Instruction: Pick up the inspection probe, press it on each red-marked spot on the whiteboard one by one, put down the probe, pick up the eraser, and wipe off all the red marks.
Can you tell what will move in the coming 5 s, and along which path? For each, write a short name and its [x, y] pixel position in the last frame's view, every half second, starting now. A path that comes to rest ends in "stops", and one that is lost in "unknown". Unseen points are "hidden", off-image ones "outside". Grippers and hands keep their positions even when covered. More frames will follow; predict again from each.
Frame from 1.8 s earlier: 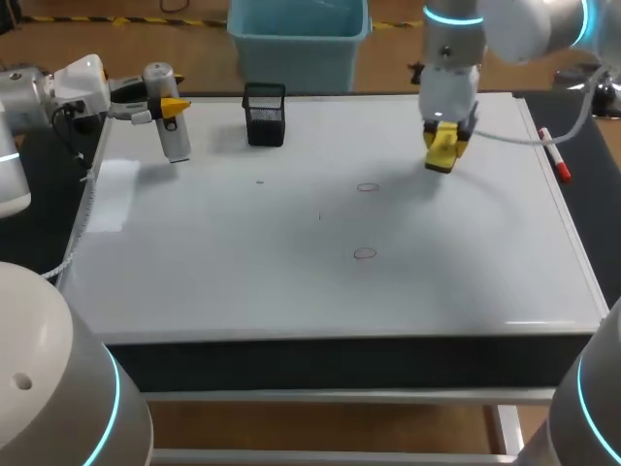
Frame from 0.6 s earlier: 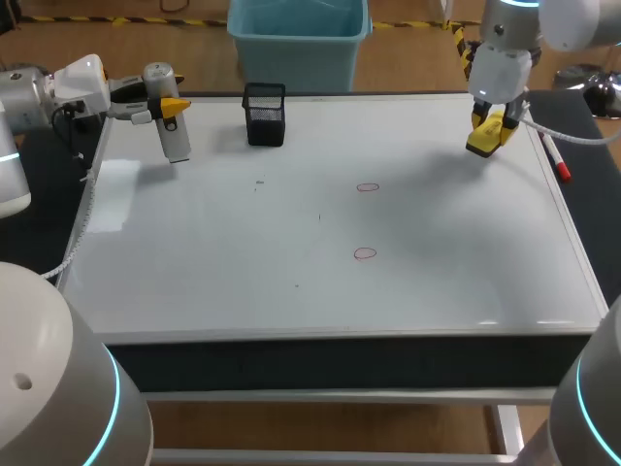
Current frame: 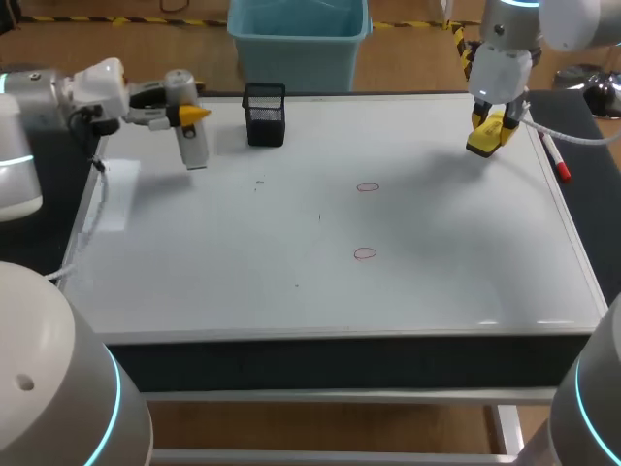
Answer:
grey cylindrical inspection probe: [187, 119] [241, 124] [280, 130] [320, 135] [359, 141] [364, 144] [368, 145] [370, 145] [370, 147] [371, 145] [339, 129]
robot's left gripper: [198, 96] [254, 103] [315, 110] [358, 118] [375, 122] [380, 126] [386, 127] [386, 128] [388, 128] [388, 127] [354, 111]

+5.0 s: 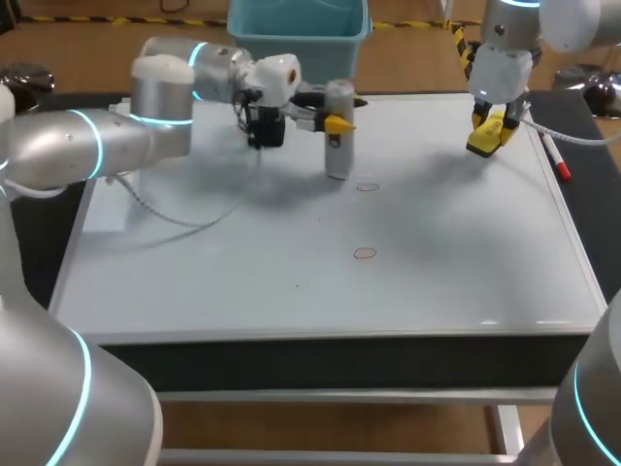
grey cylindrical inspection probe: [339, 129] [254, 120] [218, 125] [182, 130] [167, 133] stops
yellow whiteboard eraser: [490, 133] [490, 133] [490, 133] [490, 133] [472, 135] [420, 147] [379, 164] [360, 177] [359, 182] [362, 186] [376, 186]
robot's left gripper: [354, 111] [265, 102] [200, 109] [180, 112] stops
robot's right gripper: [493, 134] [493, 134] [493, 134] [493, 134] [485, 135] [418, 145] [372, 171] [362, 177] [360, 182] [363, 187] [378, 186]

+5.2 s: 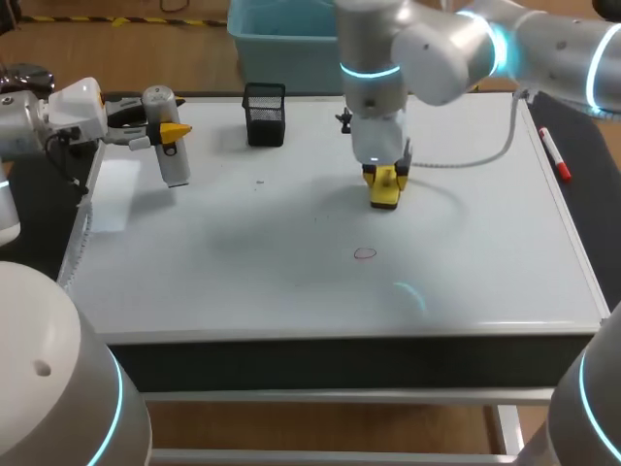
grey cylindrical inspection probe: [167, 136] [167, 136] [167, 136] [167, 136] [167, 136] [172, 140] [202, 159] [260, 191] [316, 204] [353, 210] [363, 209]
yellow whiteboard eraser: [385, 184] [399, 178] [424, 160] [449, 142] [470, 128] stops
robot's left gripper: [178, 113] [178, 113] [178, 113] [178, 113] [178, 113] [178, 113] [207, 138] [272, 173] [332, 184] [374, 194] [381, 192]
robot's right gripper: [388, 185] [401, 178] [443, 146] [471, 126] stops

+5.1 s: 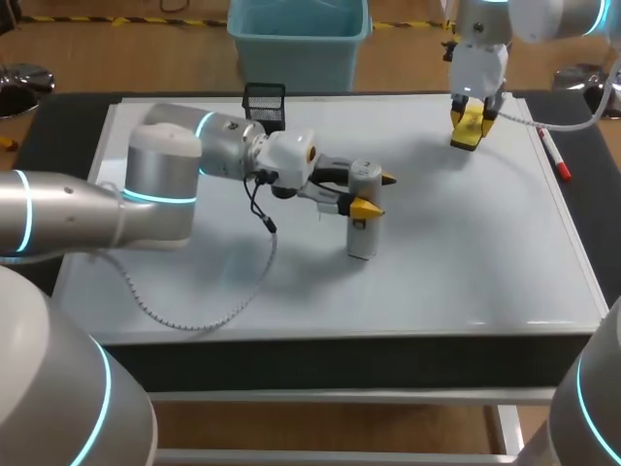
grey cylindrical inspection probe: [364, 209] [366, 212] [367, 213] [361, 208] [330, 186] [285, 164] [218, 144] [188, 131] [175, 129] stops
yellow whiteboard eraser: [470, 128] [470, 128] [470, 128] [470, 128] [470, 128] [470, 128] [470, 128] [470, 128] [470, 128] [460, 130] [417, 161]
robot's left gripper: [383, 192] [385, 195] [386, 195] [386, 195] [368, 173] [298, 141] [229, 122] [200, 108] [184, 106] stops
robot's right gripper: [473, 128] [473, 128] [473, 128] [473, 128] [473, 128] [473, 128] [473, 128] [473, 128] [473, 128] [470, 129] [418, 160]

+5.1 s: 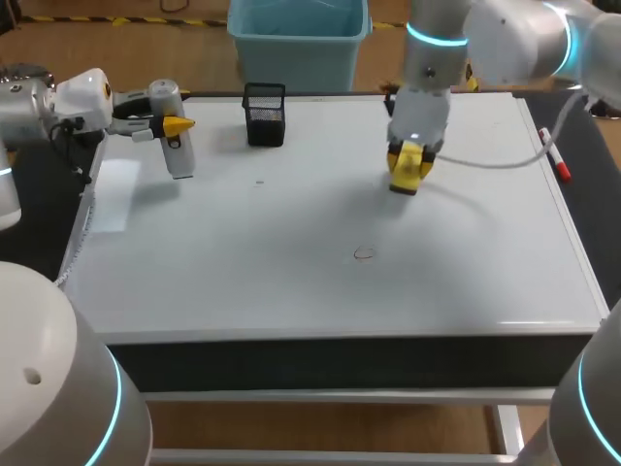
yellow whiteboard eraser: [408, 168] [379, 211] [359, 237] [351, 246] [350, 249] [358, 250] [372, 246] [390, 228] [407, 207] [421, 189] [422, 184]
robot's right gripper: [410, 170] [374, 217] [363, 237] [347, 245] [350, 247] [360, 249] [374, 245] [394, 241] [415, 211] [423, 189] [425, 185]

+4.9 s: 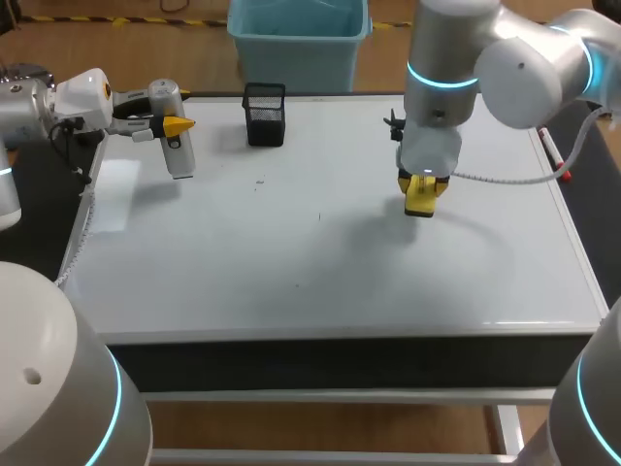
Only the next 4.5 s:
yellow whiteboard eraser: [421, 189] [421, 162] [411, 138] [403, 131] [399, 134] [396, 137] stops
robot's right gripper: [423, 189] [422, 160] [414, 134] [403, 128] [399, 131] [397, 136] [396, 137] [414, 113] [447, 89] [472, 67]

